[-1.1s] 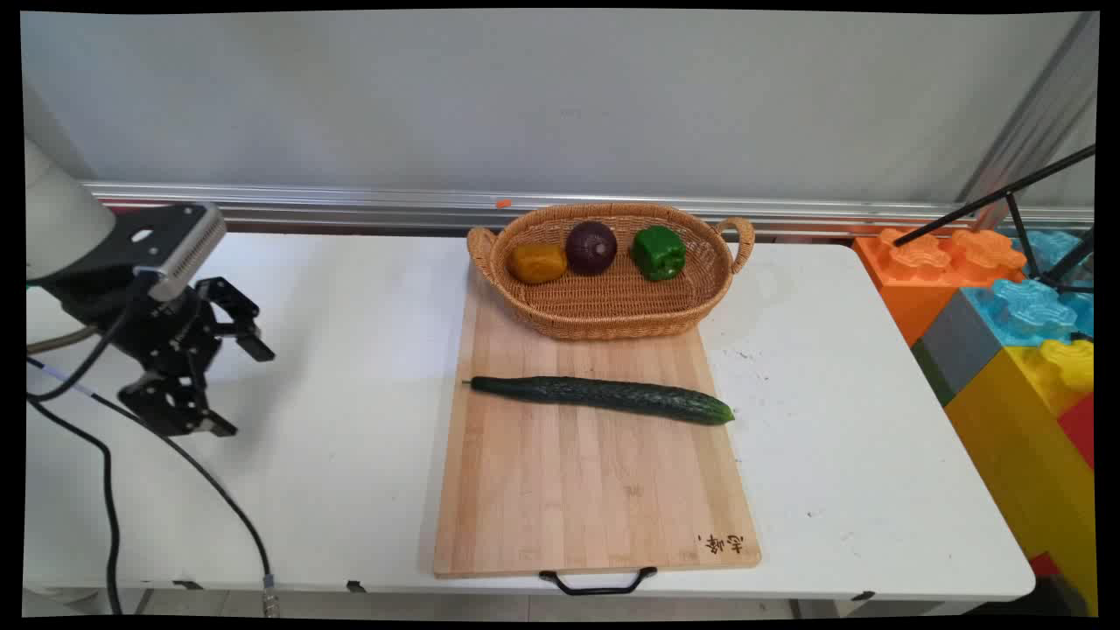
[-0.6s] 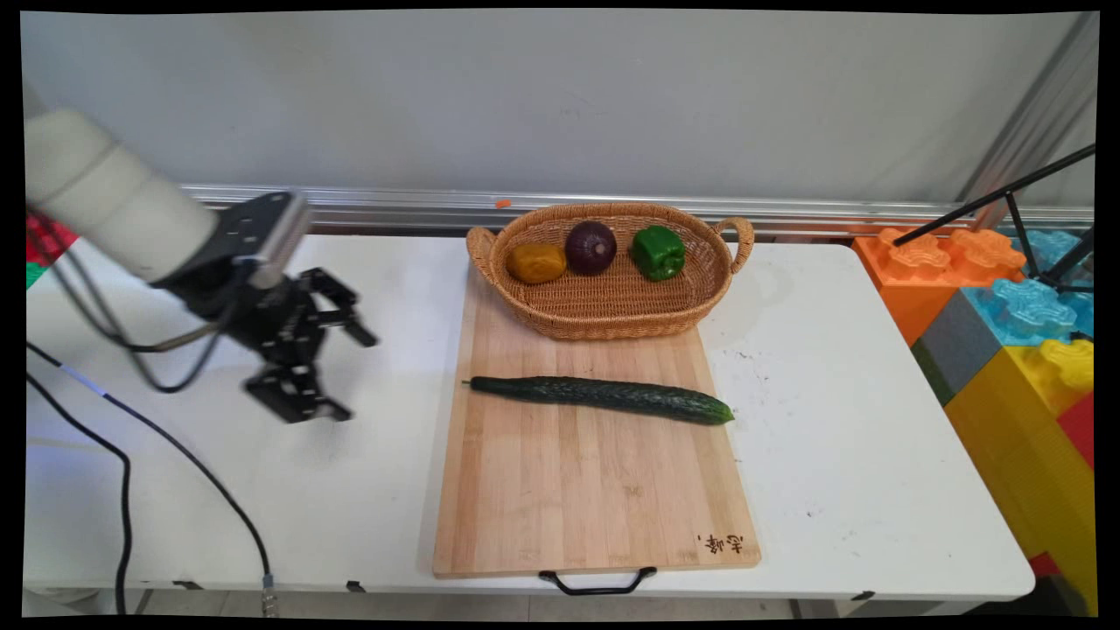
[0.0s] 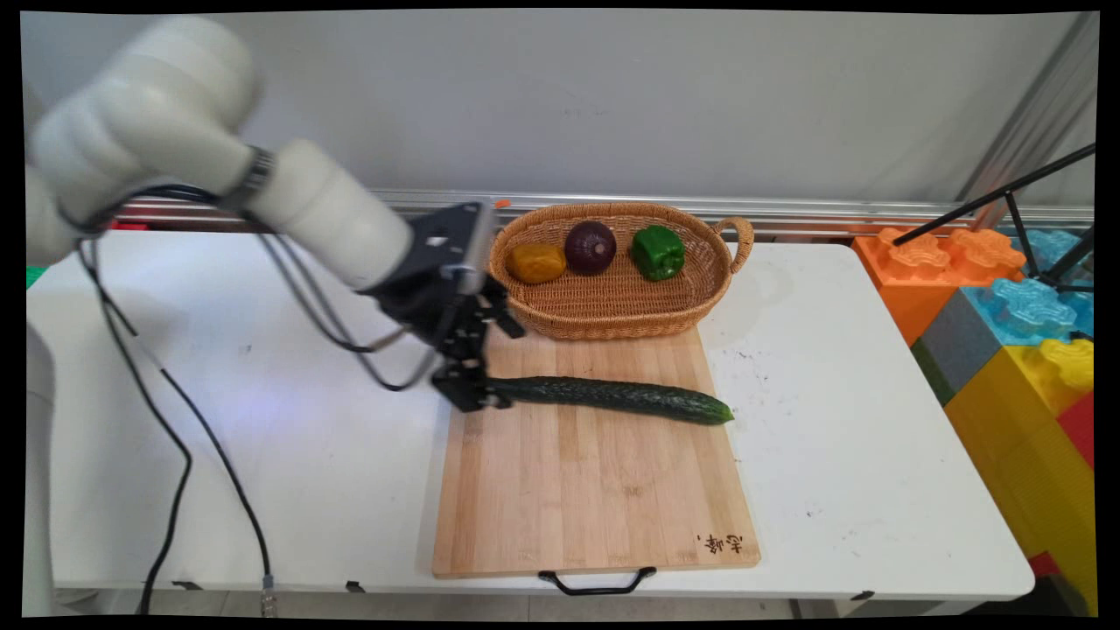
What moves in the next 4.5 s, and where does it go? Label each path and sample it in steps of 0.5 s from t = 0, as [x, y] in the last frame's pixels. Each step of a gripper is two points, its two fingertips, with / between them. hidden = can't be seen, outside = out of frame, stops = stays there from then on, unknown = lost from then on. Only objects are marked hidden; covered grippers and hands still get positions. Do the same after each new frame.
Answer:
long green cucumber: [605, 396] [605, 396] [605, 396] [605, 395] [605, 394] [615, 382] [627, 351] [630, 309] [632, 267] [633, 245]
black robot gripper: [521, 334]/[507, 404] [556, 344]/[549, 412] [591, 355]/[591, 419] [608, 368]/[606, 416] [611, 379]/[606, 409] [622, 367]/[616, 398] [633, 336]/[629, 368] [630, 296]/[631, 326] [628, 256]/[633, 283] [627, 234]/[633, 261]

